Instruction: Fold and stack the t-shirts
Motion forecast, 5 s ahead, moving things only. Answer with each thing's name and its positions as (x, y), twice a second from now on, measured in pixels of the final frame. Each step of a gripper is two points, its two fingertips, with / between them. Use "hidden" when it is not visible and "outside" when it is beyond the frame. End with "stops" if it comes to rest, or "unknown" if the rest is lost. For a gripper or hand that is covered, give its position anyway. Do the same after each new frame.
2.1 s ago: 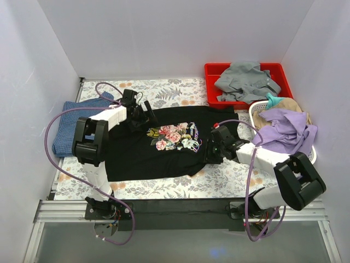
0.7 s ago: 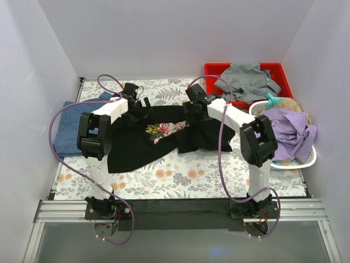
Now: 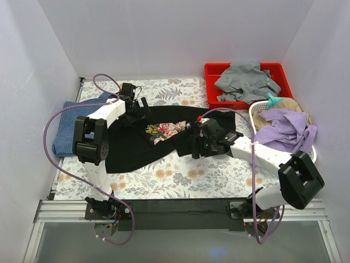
black floral t-shirt: (163, 136) (163, 136) (163, 136) (163, 136) (167, 140) (170, 143) (172, 146) (173, 148) (173, 148) stops
robot's left gripper: (135, 126)/(150, 119) (134, 128)/(149, 122) (134, 128)/(148, 121) (132, 128)/(147, 121) (132, 128)/(146, 122) (132, 130)/(147, 124) (126, 125)/(142, 118) (133, 126)/(148, 119) (132, 127)/(147, 120) (128, 129)/(143, 122) (126, 118)/(141, 110)
robot's right gripper: (192, 156)/(205, 153) (176, 153)/(188, 144) (174, 155)/(185, 146) (188, 153)/(188, 153) (193, 170)/(193, 170) (191, 186)/(191, 186) (189, 177)/(207, 166) (205, 140)/(223, 139) (208, 135)/(225, 136) (213, 124)/(229, 126) (209, 124)/(227, 122)

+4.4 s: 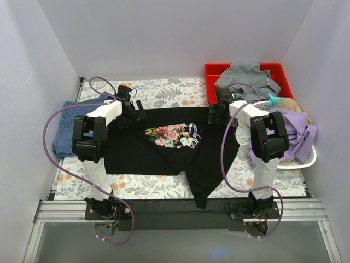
robot's left gripper: (129, 129)/(144, 122) (125, 118)/(140, 110) (127, 153)/(142, 143) (126, 154)/(140, 144) (118, 160)/(134, 151) (120, 147)/(136, 138) (127, 139)/(142, 130) (126, 142)/(141, 133) (126, 144)/(141, 135) (125, 147)/(140, 138) (124, 147)/(139, 139)
robot's right gripper: (213, 125)/(229, 127) (211, 119)/(229, 118) (200, 161)/(217, 158) (197, 164)/(214, 161) (214, 171)/(233, 172) (205, 158)/(223, 155) (197, 195)/(211, 185) (192, 202)/(204, 188) (192, 202)/(201, 192) (195, 202)/(203, 193) (199, 190)/(199, 190)

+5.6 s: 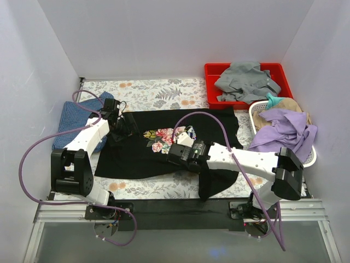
black floral t-shirt: (173, 147) (171, 143) (170, 140) stops
robot's right gripper: (204, 164)/(204, 164) (202, 144)/(202, 143) (200, 130)/(209, 124) (198, 140)/(207, 135) (197, 145)/(207, 141) (182, 161)/(192, 156) (190, 164)/(201, 158) (201, 158)/(201, 158) (220, 151)/(221, 151) (220, 129)/(221, 129) (220, 130)/(231, 125)

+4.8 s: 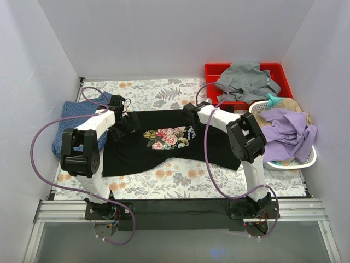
robot's right gripper: (224, 130)/(231, 126) (200, 121)/(210, 118) (189, 134)/(199, 132) (193, 138)/(200, 137) (196, 137)/(196, 137) (196, 139)/(200, 138) (199, 140)/(199, 140) (200, 129)/(200, 129) (194, 131)/(203, 128) (197, 125)/(207, 123) (191, 127)/(201, 124)

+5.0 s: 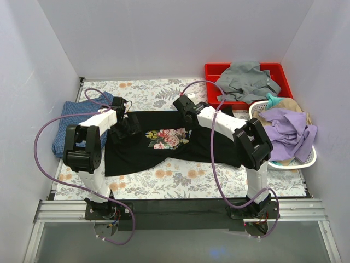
robot's left gripper: (124, 145)/(140, 138) (124, 145)/(140, 138) (124, 145)/(140, 138) (124, 144)/(140, 138) (125, 142)/(141, 135) (125, 139)/(141, 132) (142, 132)/(157, 126) (186, 133)/(199, 132) (188, 132)/(202, 132) (191, 125)/(205, 127) (195, 132)/(207, 134)
robot's right gripper: (191, 127)/(201, 124) (197, 124)/(197, 124) (191, 123)/(191, 123) (204, 122)/(217, 119) (212, 118)/(224, 118) (206, 123)/(217, 123) (201, 125)/(211, 124) (222, 120)/(236, 122) (228, 125)/(242, 127) (227, 127)/(241, 129) (227, 128)/(241, 130)

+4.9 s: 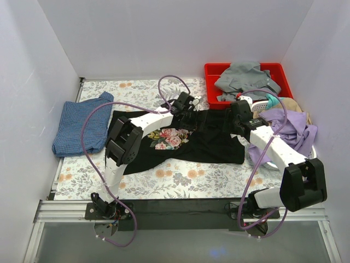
robot's left gripper: (194, 130)/(207, 132) (199, 133)/(203, 133) (204, 133)/(204, 133) (203, 131)/(203, 131) (199, 137)/(199, 137) (180, 142)/(188, 143) (165, 145)/(175, 146) (155, 140)/(164, 140) (148, 140)/(157, 139) (141, 135)/(149, 133) (148, 133)/(156, 131)
robot's right gripper: (227, 127)/(240, 130) (227, 129)/(241, 131) (230, 129)/(244, 132) (225, 125)/(237, 126) (214, 123)/(224, 124) (214, 131)/(225, 132) (206, 139)/(217, 139) (203, 125)/(214, 124) (187, 134)/(197, 131) (198, 125)/(210, 122) (200, 149)/(211, 146)

